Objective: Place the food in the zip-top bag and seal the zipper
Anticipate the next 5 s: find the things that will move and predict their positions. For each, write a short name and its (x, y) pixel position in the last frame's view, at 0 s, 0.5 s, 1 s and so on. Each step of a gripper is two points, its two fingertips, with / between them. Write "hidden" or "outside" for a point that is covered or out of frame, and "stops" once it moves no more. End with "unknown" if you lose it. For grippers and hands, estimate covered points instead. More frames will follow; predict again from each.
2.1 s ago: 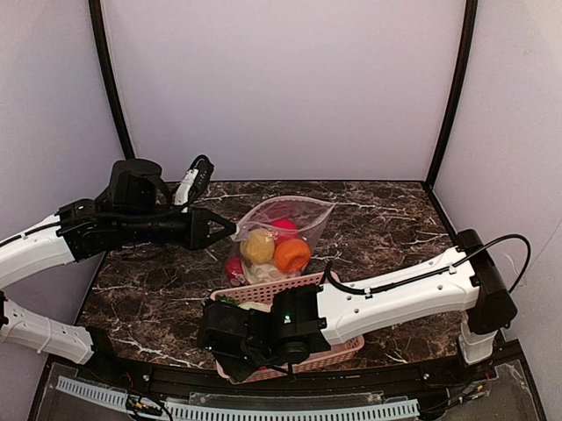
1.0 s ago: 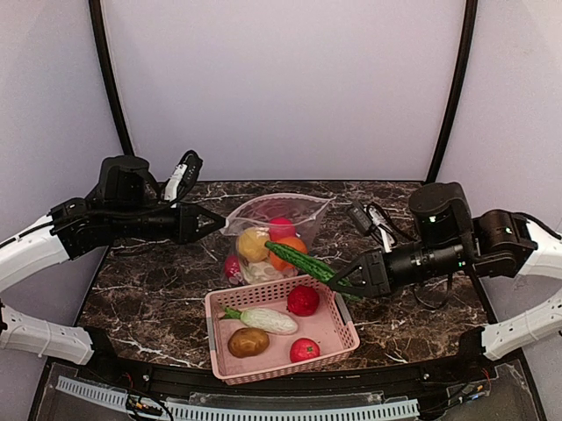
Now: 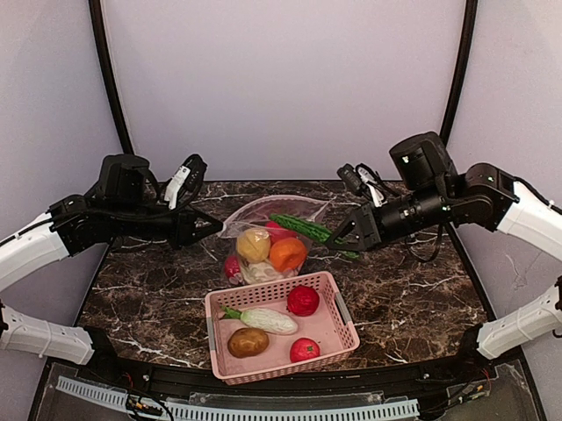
clear zip-top bag: (272, 239) (268, 242) (265, 244) (265, 246) (266, 242) (266, 242) (265, 242) (264, 242) (263, 243) (255, 243) (255, 241)
green cucumber: (313, 234) (301, 226) (289, 221) (281, 225) (278, 224) (277, 224) (276, 224) (275, 224) (273, 219) (266, 223) (264, 219)
left gripper: (223, 225)/(223, 228) (233, 225)/(232, 228) (242, 225)/(241, 229) (247, 226)/(246, 229) (245, 220)/(244, 223) (241, 221)/(241, 225) (241, 221)/(241, 225) (241, 221)/(241, 225) (245, 226)/(244, 229) (248, 229)/(247, 232) (242, 220)/(241, 224)
right gripper: (334, 236)/(327, 246) (317, 225)/(313, 234) (300, 217)/(299, 226) (286, 218)/(291, 225) (313, 210)/(313, 216) (314, 220)/(315, 227) (293, 214)/(294, 220) (289, 222)/(290, 228) (282, 214)/(285, 220) (267, 219)/(271, 225) (268, 217)/(271, 223)

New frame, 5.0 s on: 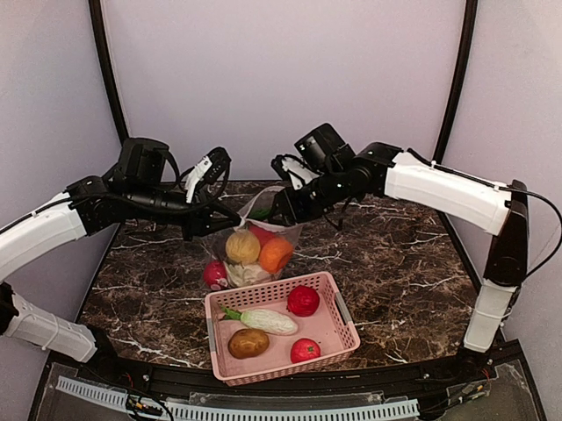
left gripper: (241, 219)/(241, 223) (240, 220)/(239, 224) (239, 221)/(238, 225) (244, 224)/(243, 228) (244, 222)/(245, 227) (241, 221)/(246, 235) (240, 222)/(241, 233) (239, 223)/(240, 230) stops
right gripper: (268, 217)/(271, 223) (262, 218)/(265, 225) (256, 219)/(258, 226) (251, 222)/(253, 228) (251, 223)/(253, 229) (251, 222)/(252, 227) (250, 222)/(251, 227) (250, 222)/(251, 227) (249, 223)/(250, 228) (249, 216)/(252, 223) (240, 209)/(250, 218)

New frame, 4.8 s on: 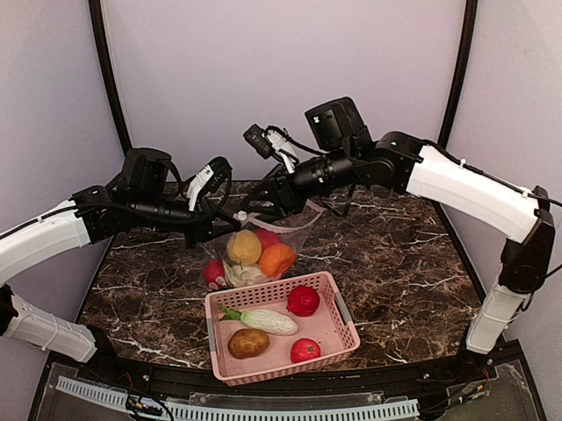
left gripper: (241, 224)/(241, 227) (241, 224)/(240, 227) (241, 224)/(240, 227) (228, 211)/(227, 214) (219, 213)/(218, 217) (215, 212)/(214, 216) stops
right gripper: (241, 205)/(255, 216) (237, 216)/(242, 223) (238, 215)/(241, 220) (271, 229)/(272, 236) (267, 302)/(276, 308) (257, 326)/(268, 332) (280, 311)/(296, 314) (291, 303)/(312, 302) (289, 305)/(313, 301) (292, 306)/(315, 301) (293, 292)/(306, 301)

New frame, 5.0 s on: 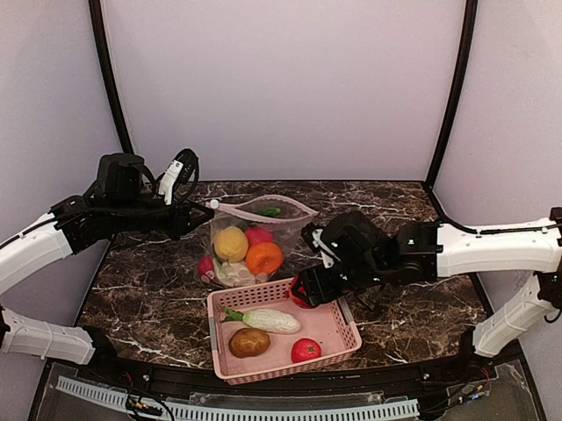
dark red round fruit: (305, 291) (302, 239) (288, 200) (265, 211) (259, 219) (261, 226) (263, 229) (264, 231) (265, 232) stops
right gripper: (292, 289)/(304, 302) (291, 236)/(303, 251) (275, 196)/(287, 210) (253, 209)/(265, 221) (245, 218)/(260, 229) (250, 213)/(264, 225) (238, 203)/(251, 214) (215, 201)/(226, 210) (208, 210)/(215, 217) (210, 212)/(215, 218) (213, 212)/(216, 217)

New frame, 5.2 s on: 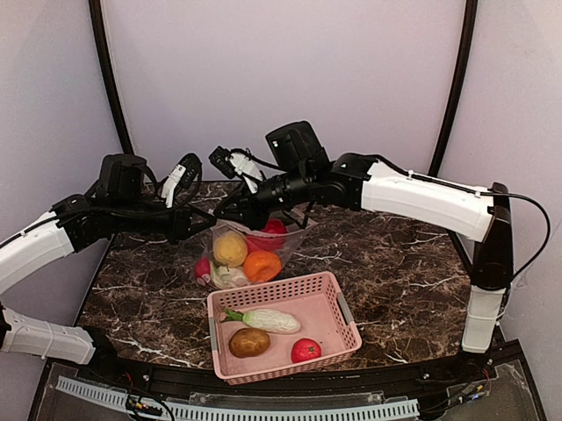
clear zip-top bag: (252, 246) (249, 246) (250, 244) (251, 240) (251, 239) (249, 239) (246, 238) (243, 238) (241, 238) (238, 238) (235, 242)
dark red round fruit: (270, 234) (266, 234) (261, 239) (263, 237) (262, 233) (257, 232) (254, 232) (251, 232) (248, 233) (245, 234) (244, 242)
left gripper: (217, 219)/(216, 223) (217, 215)/(216, 218) (213, 209)/(213, 212) (210, 204)/(209, 207) (206, 199)/(206, 203) (203, 197)/(203, 201) (201, 196)/(201, 199) (199, 194)/(199, 197) stops
right gripper: (213, 212)/(216, 217) (223, 211)/(225, 215) (233, 210)/(235, 215) (250, 216)/(252, 220) (269, 221)/(271, 224) (281, 227)/(283, 230) (289, 231)/(291, 235) (296, 236)/(298, 239) (302, 240)/(305, 245) (307, 243)/(312, 251) (318, 241)/(324, 250)

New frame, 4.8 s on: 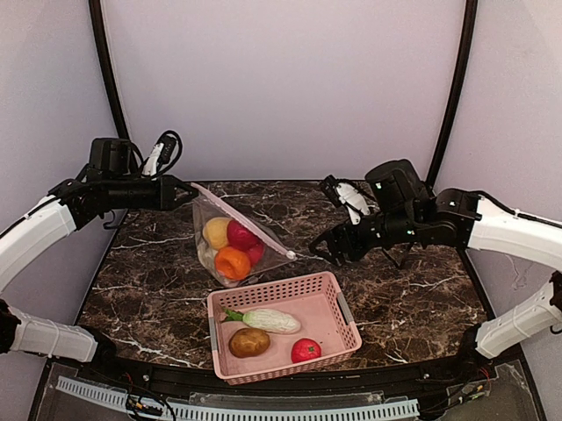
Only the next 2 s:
dark red round fruit: (243, 234) (243, 244) stops
left gripper: (198, 191)/(198, 195) (191, 192)/(191, 196) (166, 197)/(166, 203) (142, 214)/(142, 220) (131, 227)/(130, 233)
right gripper: (310, 246)/(315, 254) (328, 234)/(334, 244) (359, 227)/(365, 237) (401, 212)/(407, 224) (422, 215)/(430, 238)

